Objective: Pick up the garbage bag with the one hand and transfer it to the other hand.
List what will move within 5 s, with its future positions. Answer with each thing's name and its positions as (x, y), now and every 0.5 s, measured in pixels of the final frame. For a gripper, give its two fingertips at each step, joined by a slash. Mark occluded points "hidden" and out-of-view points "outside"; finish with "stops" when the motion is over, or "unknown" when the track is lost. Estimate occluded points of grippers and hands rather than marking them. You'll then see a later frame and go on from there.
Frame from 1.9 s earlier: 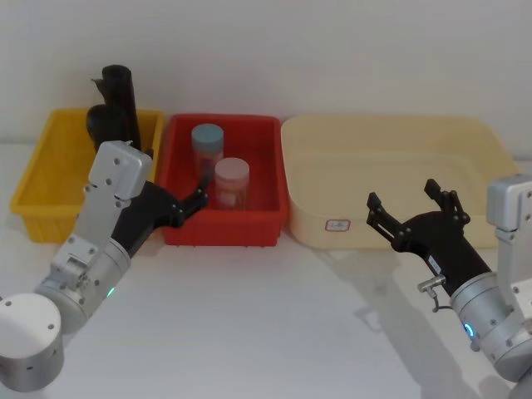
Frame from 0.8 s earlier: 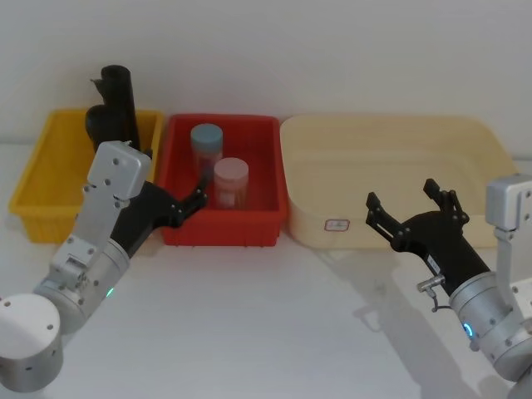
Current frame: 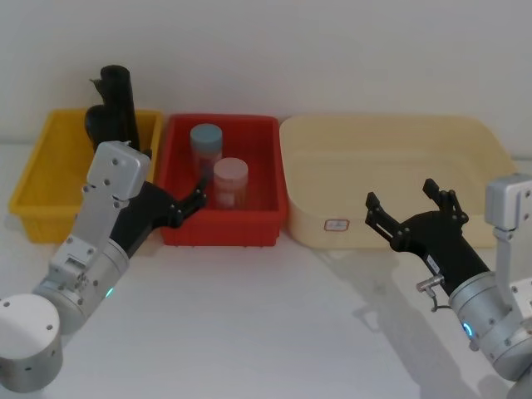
robot's left gripper: (174, 147)/(226, 177) (175, 144)/(227, 174) (110, 154)/(167, 179) (56, 175)/(114, 197) (46, 168)/(104, 193) (43, 166)/(101, 191) stops
robot's right gripper: (381, 204)/(435, 191) (375, 199)/(429, 184) (338, 175)/(388, 155) (282, 156)/(328, 136) (229, 150)/(272, 129) (210, 164)/(251, 142) (221, 180)/(260, 160) (226, 187)/(263, 169) (224, 190)/(255, 176) (226, 190)/(251, 179) (226, 190)/(250, 179)

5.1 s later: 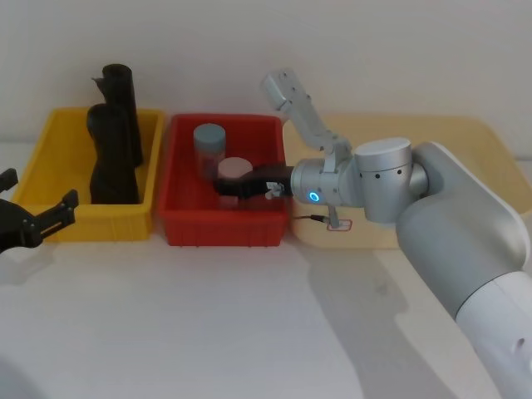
pink-lidded clear jar: (234, 183) (234, 183) (234, 183) (242, 145) (250, 108) (273, 67) (309, 84) (354, 143) (383, 173) (375, 170) (378, 171)
robot's left gripper: (41, 165)/(100, 190) (41, 165)/(100, 190) (41, 165)/(100, 190) (41, 165)/(100, 190) (41, 165)/(100, 190) (41, 165)/(100, 190) (41, 165)/(100, 190) (41, 165)/(100, 190) (40, 164)/(98, 189) outside/(59, 182) outside/(36, 170)
robot's right gripper: (226, 190)/(250, 179) (225, 190)/(250, 179) (225, 190)/(250, 180) (227, 171)/(253, 160) (241, 112)/(269, 100) (267, 61)/(298, 46) (298, 85)/(329, 69) (350, 126)/(385, 111) (367, 143)/(414, 124) (373, 147)/(420, 129) (375, 149)/(422, 131)

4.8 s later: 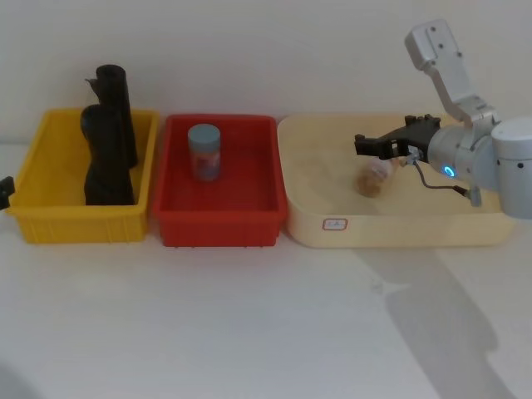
robot's left gripper: outside/(43, 174) outside/(36, 173) (22, 162)/(74, 184) (60, 150)/(109, 171) (87, 138)/(135, 158) (103, 133)/(150, 150) (113, 135)/(160, 149) (114, 137)/(161, 151) (108, 137)/(156, 151) (111, 138)/(149, 149) (117, 139)/(143, 147)

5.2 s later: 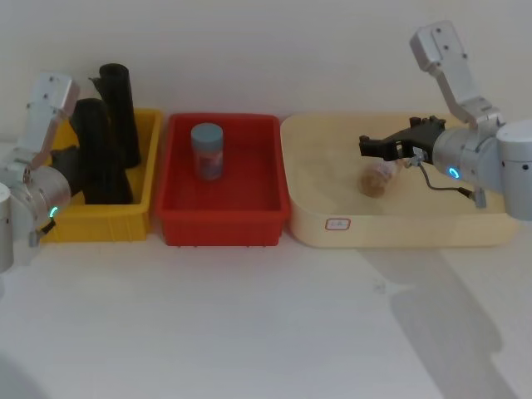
black garbage bag roll: (100, 155) (100, 155) (107, 134) (115, 113) (122, 92) (166, 90) (210, 88) (249, 85) (255, 85) (245, 84) (247, 81)
robot's left gripper: (117, 140)/(142, 147) (118, 140)/(141, 147) (117, 131)/(140, 137) (123, 101)/(146, 109) (154, 80)/(175, 90) (209, 67)/(229, 78) (253, 76)/(272, 89) (277, 77)/(296, 92) (280, 76)/(299, 91) (270, 75)/(289, 89) (271, 74)/(290, 88)
robot's right gripper: (376, 149)/(423, 131) (376, 149)/(423, 131) (376, 149)/(423, 131) (376, 149)/(423, 131) (374, 133)/(422, 112) (354, 94)/(403, 68) (352, 97)/(400, 72) (344, 101)/(390, 78) (324, 84)/(368, 60) (298, 74)/(339, 49) (272, 71)/(311, 44)

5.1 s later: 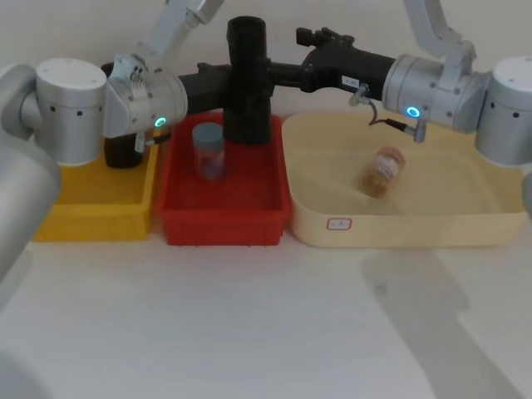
black garbage bag roll: (248, 81) (251, 80) (253, 82) (256, 83) (258, 83) (258, 83) (256, 83) (254, 83) (254, 83) (256, 82) (269, 74)
robot's left gripper: (273, 72)/(292, 86) (278, 72)/(297, 86) (280, 75)/(298, 89) (282, 76)/(301, 89) (285, 77)/(304, 90) (284, 76)/(304, 89) (284, 76)/(303, 89) (284, 76)/(303, 89) (284, 76)/(303, 89) (279, 72)/(309, 93) (274, 70)/(313, 96)
robot's right gripper: (269, 69)/(307, 43) (255, 67)/(292, 40) (246, 63)/(282, 37) (238, 60)/(273, 34) (233, 57)/(269, 32) (233, 55)/(268, 30) (239, 49)/(261, 34) (241, 47)/(258, 36) (242, 47)/(258, 36) (242, 47)/(258, 36) (252, 41)/(270, 30)

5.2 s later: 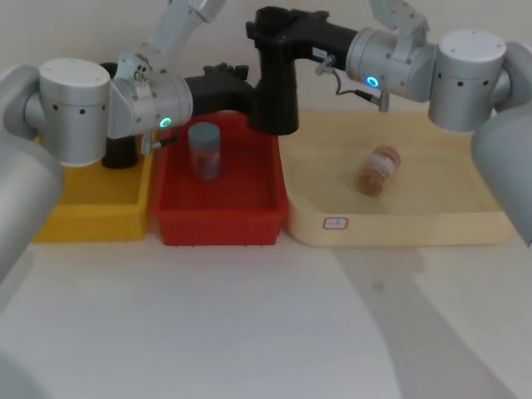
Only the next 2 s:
black garbage bag roll: (274, 72) (317, 68) (360, 125) (371, 175) (359, 197)
robot's right gripper: (265, 35)/(284, 24) (308, 30)/(328, 20) (352, 48)/(385, 36) (384, 70)/(433, 54) (399, 78)/(448, 62)

